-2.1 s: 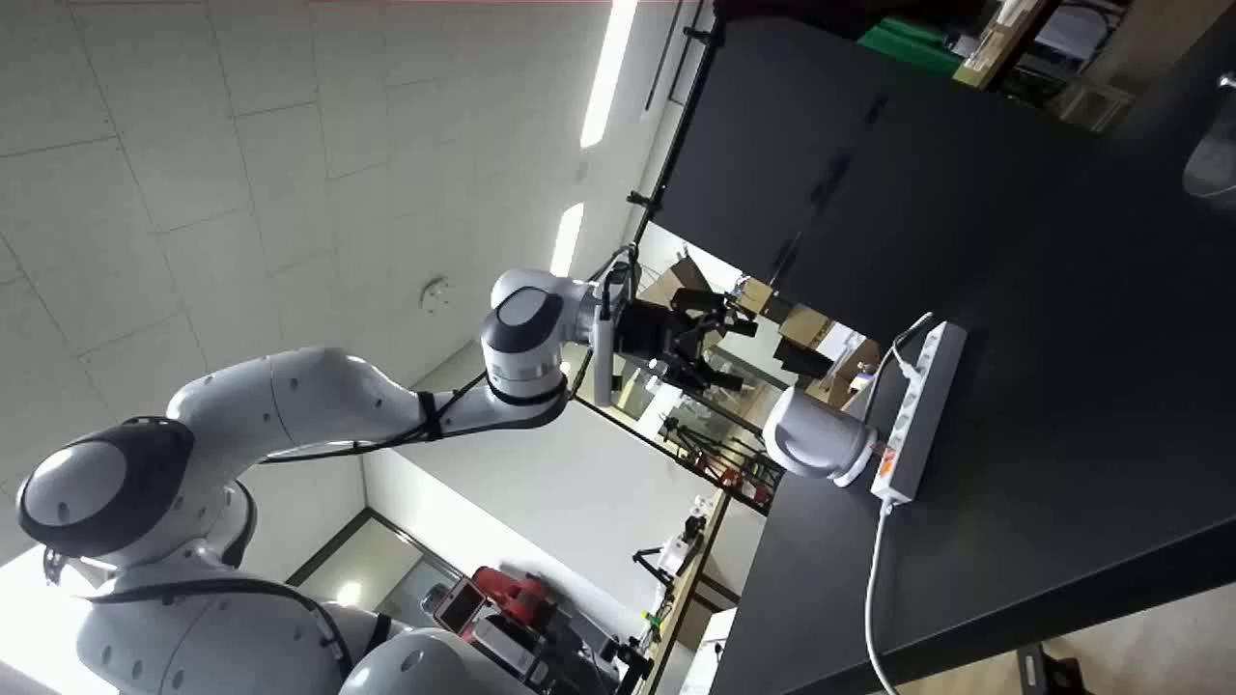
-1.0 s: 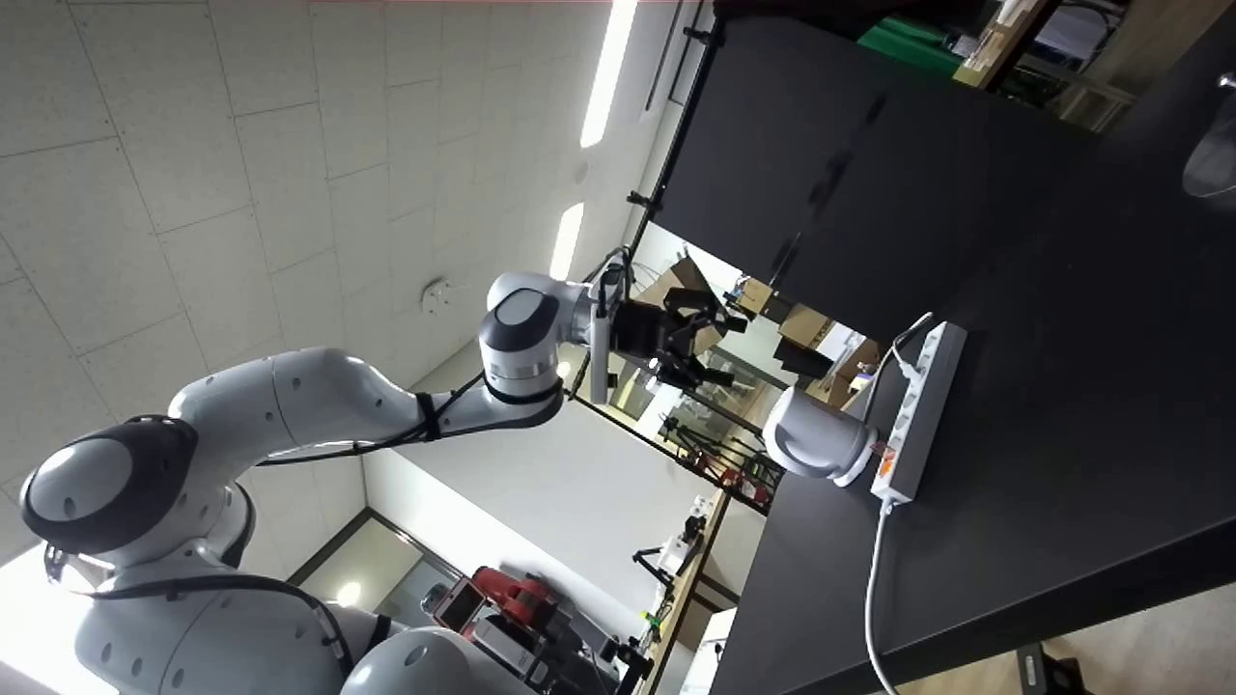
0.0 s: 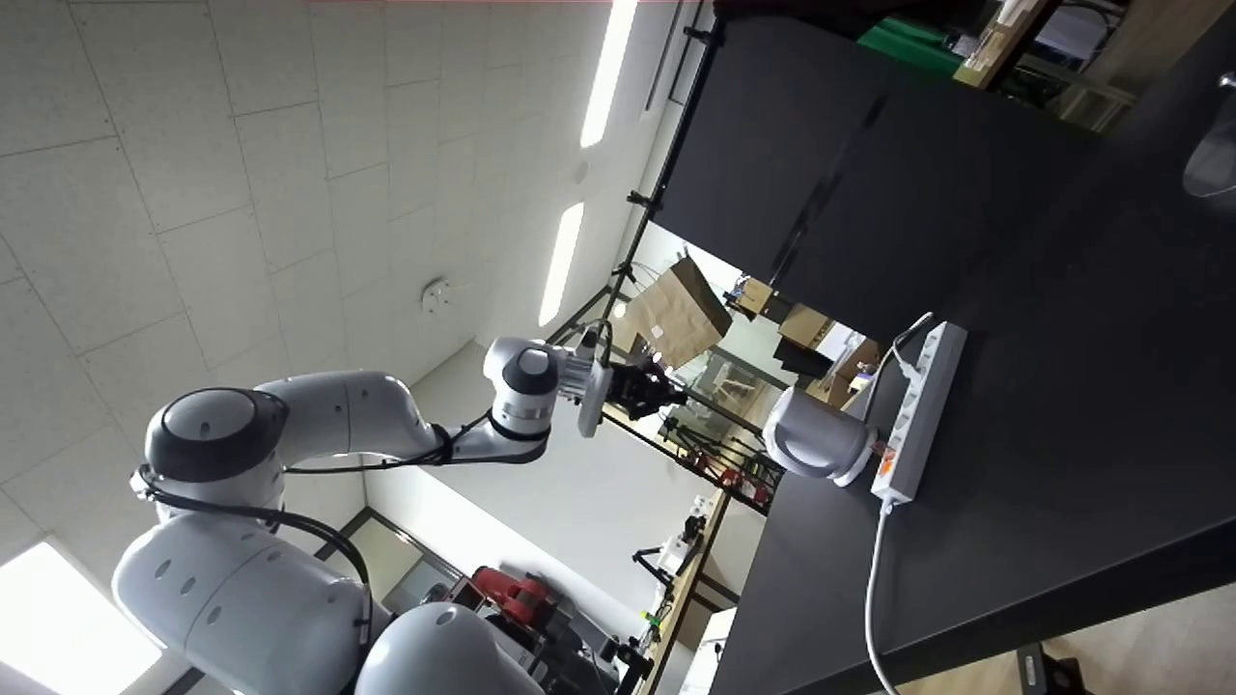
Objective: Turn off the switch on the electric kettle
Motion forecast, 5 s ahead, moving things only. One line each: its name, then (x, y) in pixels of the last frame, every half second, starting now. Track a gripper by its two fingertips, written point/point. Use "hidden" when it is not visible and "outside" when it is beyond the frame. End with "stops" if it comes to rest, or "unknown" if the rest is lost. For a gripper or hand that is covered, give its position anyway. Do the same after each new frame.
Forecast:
gripper: (686, 397)/(685, 401) (696, 409)/(696, 409) (696, 408)/(696, 409) (720, 424)/(720, 424) (746, 440)/(746, 440) (757, 450)/(757, 450) stops

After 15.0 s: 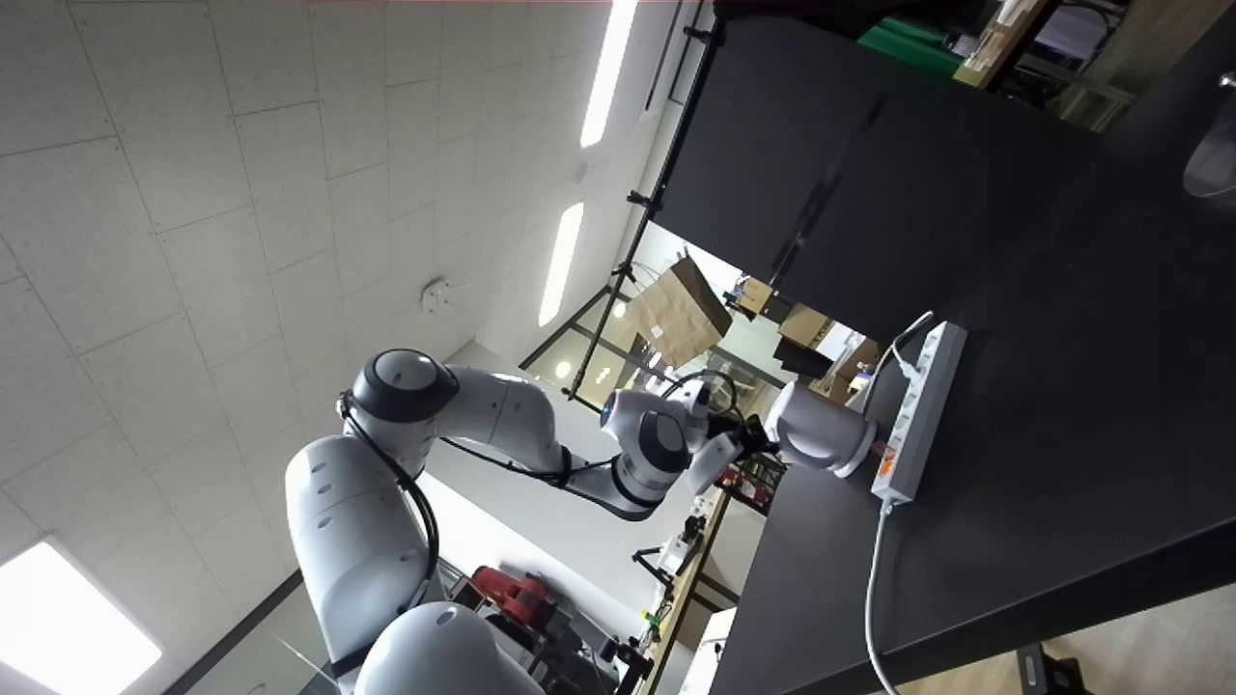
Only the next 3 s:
gripper: (776, 448)/(776, 449) (776, 451)/(776, 451) (774, 438)/(773, 439) (736, 417)/(736, 417) (731, 417)/(731, 417) (736, 409)/(725, 427) (735, 401)/(715, 433)

